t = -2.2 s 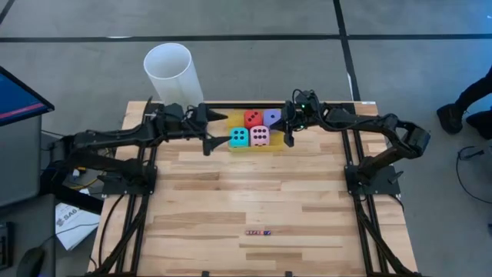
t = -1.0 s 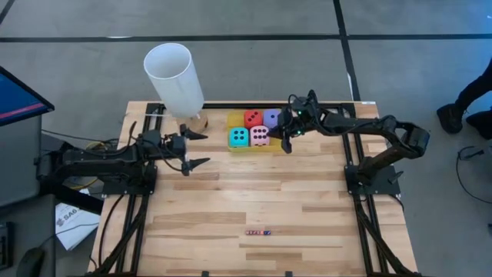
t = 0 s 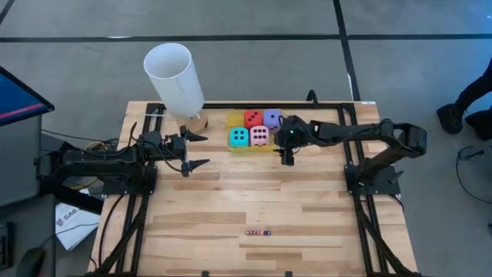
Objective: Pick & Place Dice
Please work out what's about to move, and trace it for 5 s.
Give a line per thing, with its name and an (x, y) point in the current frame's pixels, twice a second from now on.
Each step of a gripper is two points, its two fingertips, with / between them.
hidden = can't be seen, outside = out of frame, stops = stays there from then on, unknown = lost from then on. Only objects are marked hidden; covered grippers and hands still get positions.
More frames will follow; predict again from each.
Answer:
yellow plastic tray: (255, 131) (256, 132) (255, 140) (254, 147) (253, 155) (252, 161) stops
large teal die: (238, 137) (238, 138) (237, 145) (236, 153) (235, 162) (234, 168) stops
large pink die: (260, 136) (260, 138) (259, 145) (258, 153) (257, 162) (256, 168) stops
large red die: (253, 120) (254, 121) (253, 128) (252, 135) (251, 144) (250, 149) stops
large purple die: (272, 119) (273, 121) (273, 129) (272, 136) (271, 144) (270, 149) stops
robot's right gripper: (272, 150)/(273, 141) (272, 157)/(272, 150) (272, 155)/(272, 155) (271, 169)/(271, 168) (271, 181)/(271, 181) (269, 184)/(269, 179) (268, 177)/(267, 169) (275, 154)/(275, 151) (284, 148)/(284, 148) (285, 149)/(285, 149) (279, 151)/(279, 151)

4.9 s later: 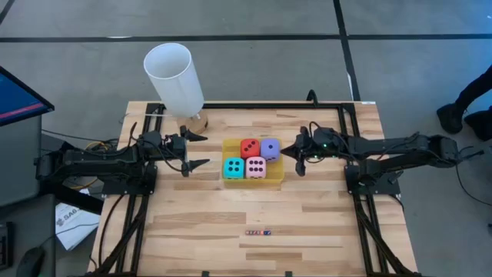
robot's left gripper: (208, 139)/(210, 159) (208, 139)/(210, 159) (208, 139)/(210, 159) (208, 139)/(210, 159) (208, 139)/(210, 159) (208, 139)/(210, 159) (208, 139)/(210, 159) (208, 139)/(209, 160) (204, 140)/(206, 160) (199, 137)/(203, 157) (198, 136)/(203, 155)
robot's right gripper: (280, 152)/(280, 151) (277, 139)/(277, 139) (277, 139)/(277, 139) (277, 139)/(277, 139) (277, 139)/(277, 139) (277, 139)/(277, 139) (277, 139)/(277, 139) (276, 144)/(276, 143) (275, 152)/(275, 152) (277, 155)/(277, 155) (265, 174)/(265, 174)

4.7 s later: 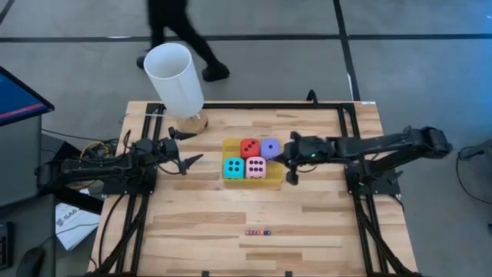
robot's right gripper: (273, 159)/(273, 159) (265, 182)/(265, 182) (271, 213)/(271, 213) (272, 231)/(272, 231) (268, 233)/(269, 230) (269, 235)/(270, 227) (270, 235)/(271, 226) (268, 235)/(269, 226) (268, 238)/(269, 230) stops

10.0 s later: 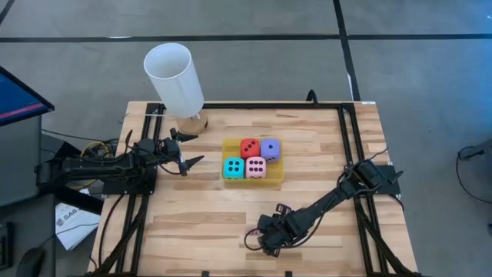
robot's right gripper: (269, 234)/(271, 226) (269, 235)/(271, 227) (270, 233)/(271, 230) (274, 231)/(275, 228) (275, 208)/(275, 206) (265, 178)/(265, 176) (256, 155)/(255, 153) (235, 154)/(234, 151) (231, 161)/(231, 159) (234, 163)/(233, 160) (235, 164)/(235, 161)

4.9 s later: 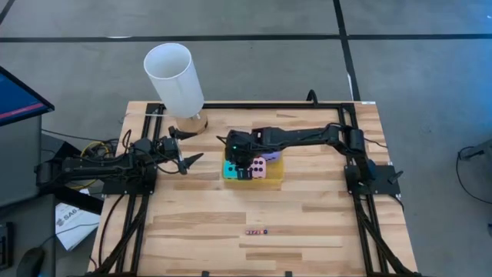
robot's left gripper: (198, 134)/(204, 153) (198, 134)/(204, 153) (198, 134)/(204, 153) (198, 134)/(204, 153) (198, 134)/(204, 153) (198, 134)/(203, 153) (199, 136)/(203, 151) (200, 141)/(202, 147) (205, 152)/(205, 152) (212, 158)/(212, 158) (225, 162)/(225, 162)

